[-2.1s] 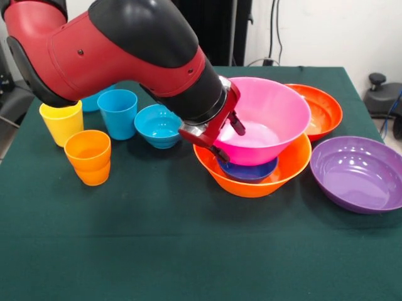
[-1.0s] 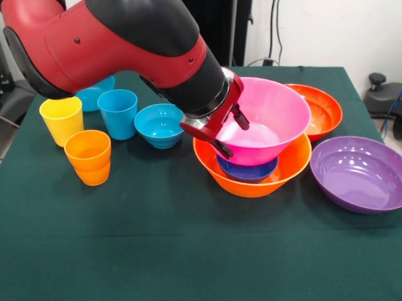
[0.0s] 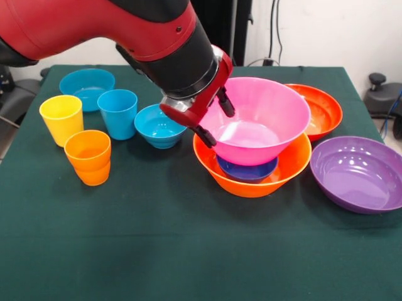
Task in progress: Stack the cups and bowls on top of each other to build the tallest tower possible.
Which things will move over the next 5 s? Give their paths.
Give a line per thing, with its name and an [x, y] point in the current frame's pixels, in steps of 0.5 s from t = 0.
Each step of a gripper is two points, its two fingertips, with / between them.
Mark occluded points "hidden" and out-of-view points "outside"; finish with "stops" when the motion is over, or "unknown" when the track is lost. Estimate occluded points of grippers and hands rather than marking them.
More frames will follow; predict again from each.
gripper: [233, 117]/[219, 139] [212, 115]/[197, 139] [184, 129]/[171, 155] [168, 139]/[159, 166] [148, 139]/[139, 167] [117, 123]/[108, 148] [103, 121]/[92, 144] [139, 123]/[131, 145] [166, 109]/[161, 130] [160, 107]/[155, 127] [151, 110]/[145, 129]

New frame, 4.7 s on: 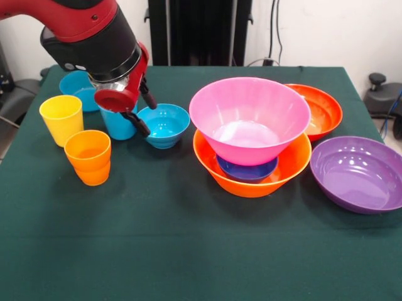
gripper: [156, 107]/[151, 127] [149, 111]/[143, 131] [152, 118]/[146, 137] [152, 122]/[146, 141] [158, 130]/[153, 148] [162, 133]/[157, 151] [164, 131]/[159, 149] [158, 128]/[153, 146] [153, 128]/[148, 145] [155, 134]/[149, 151] [159, 134]/[152, 150]

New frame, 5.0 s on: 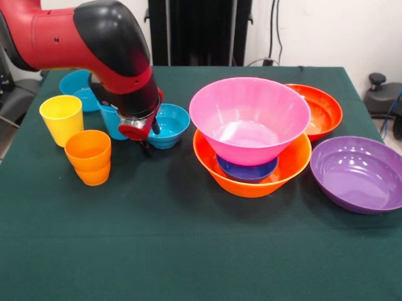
small light blue bowl: [162, 125] [162, 125] [165, 118] [170, 109] [161, 96] [149, 79] [148, 58] [172, 45] [213, 52] [239, 64] [251, 81]
gripper: [159, 134]/[152, 150] [158, 136]/[153, 149] [162, 136]/[162, 136] [166, 127]/[166, 127] [157, 113]/[157, 113] [142, 97]/[142, 97] [136, 72]/[136, 72] [160, 62]/[160, 62] [207, 69]/[207, 69] [231, 81]/[231, 81] [239, 100]/[239, 100]

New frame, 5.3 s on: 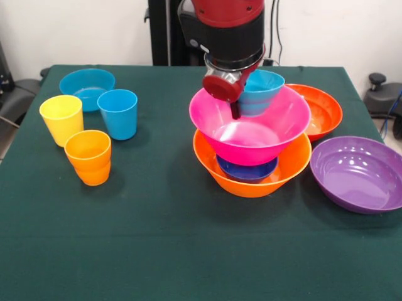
small light blue bowl: [254, 92] [254, 97] [249, 97] [248, 97] [248, 99] [241, 123] stops
gripper: [241, 110]/[241, 110] [241, 117]/[241, 117] [237, 116]/[237, 116] [235, 116]/[235, 116] [236, 115]/[234, 118] [240, 108]/[229, 126] [239, 102]/[228, 120] [239, 65]/[228, 82] [269, 33]/[256, 49] [277, 46]/[262, 58] [274, 44]/[259, 54]

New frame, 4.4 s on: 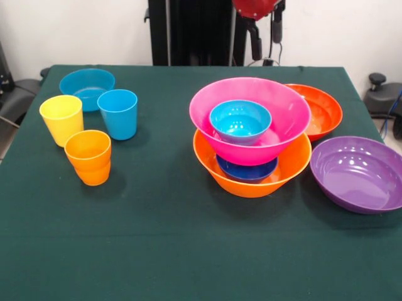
gripper: [278, 41]/[264, 54] [274, 47]/[259, 57] [275, 23]/[261, 33] [272, 34]/[257, 40] [275, 61]/[260, 67] [287, 59]/[272, 66] [299, 56]/[285, 63] [302, 58]/[289, 66] [309, 68]/[296, 76] [319, 74]/[307, 82] [331, 83]/[319, 91]

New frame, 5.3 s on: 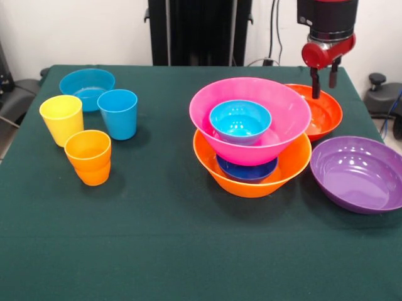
shallow red-orange bowl: [302, 112] [302, 112] [307, 108] [314, 105] [317, 106] [317, 107] [317, 107] [317, 107] [317, 107] [314, 102] [310, 88]
gripper: [333, 87]/[321, 95] [328, 92]/[316, 100] [326, 97]/[313, 106] [324, 94]/[311, 102] [324, 83]/[310, 91] [323, 82]/[309, 90] [324, 81]/[311, 89] [324, 79]/[311, 87] [325, 76]/[312, 85] stops

